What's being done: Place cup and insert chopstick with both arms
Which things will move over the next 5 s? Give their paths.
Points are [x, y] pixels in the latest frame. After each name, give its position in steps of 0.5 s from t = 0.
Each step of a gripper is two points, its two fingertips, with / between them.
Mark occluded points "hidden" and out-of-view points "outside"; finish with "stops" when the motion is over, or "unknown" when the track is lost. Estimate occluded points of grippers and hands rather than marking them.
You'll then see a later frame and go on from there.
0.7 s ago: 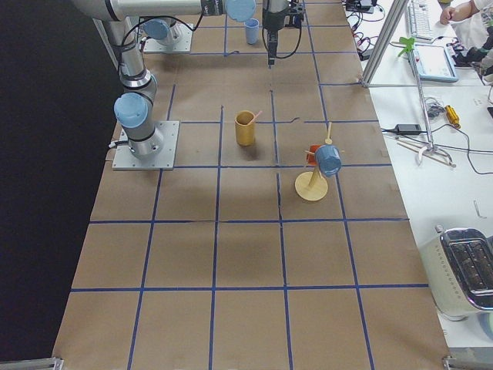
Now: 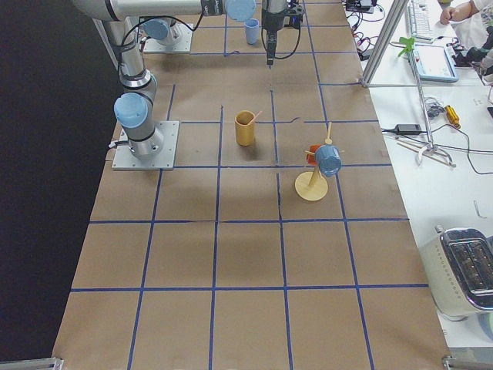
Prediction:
light blue cup: [252, 32] [252, 32] [252, 32] hidden hidden hidden hidden hidden hidden [266, 41] [274, 57]
pink chopstick: [250, 124] [250, 124] [250, 124] [250, 124] [248, 126] [250, 123] [252, 120] [254, 113] [258, 92] [262, 72] [267, 63]
tan wooden cup: [245, 128] [245, 128] [245, 128] [245, 128] [245, 128] [245, 133] [245, 139] [246, 143] stops
right gripper: [270, 67]/[270, 63] [272, 80]/[272, 76] [275, 93]/[275, 89] [268, 112]/[268, 109] [259, 121]/[259, 117] [262, 114]/[262, 110] [265, 105]/[265, 102] [269, 94]/[268, 92] [273, 75]/[273, 73] [279, 55]/[278, 53] [284, 46]/[284, 44]
left gripper: [251, 22]/[251, 18] [251, 22]/[251, 18] [251, 22]/[251, 18] [251, 22]/[251, 18] [253, 23]/[253, 19] [255, 23]/[255, 20] [256, 24]/[256, 20] [257, 25]/[257, 22] [259, 29]/[260, 25] [265, 36]/[266, 32] [275, 50]/[274, 46]

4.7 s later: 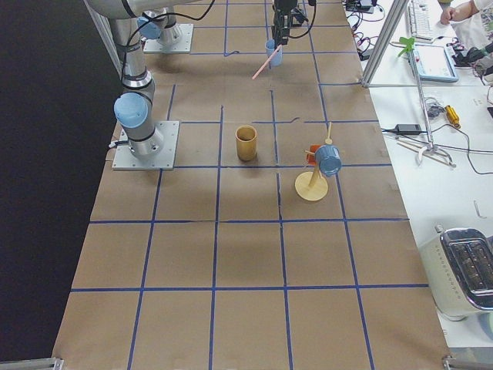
light blue cup: [274, 53] [273, 61] [272, 69] stops
pink chopstick: [267, 62] [268, 64] [270, 66] [274, 63] [280, 57] [284, 47] [286, 42] [279, 53] [279, 59] stops
right gripper: [283, 45]/[283, 42] [285, 47]/[284, 45] [287, 49]/[286, 47] [291, 46]/[290, 44] [296, 40]/[296, 38] [300, 31]/[300, 28] [300, 26]/[300, 24] [293, 38]/[293, 36] [292, 44]/[292, 41] [286, 48]/[286, 45] [273, 52]/[274, 48]
left gripper: [275, 46]/[275, 42] [275, 54]/[274, 50] [276, 61]/[272, 57] [277, 48]/[272, 44] [279, 22]/[273, 19] outside outside outside outside outside outside

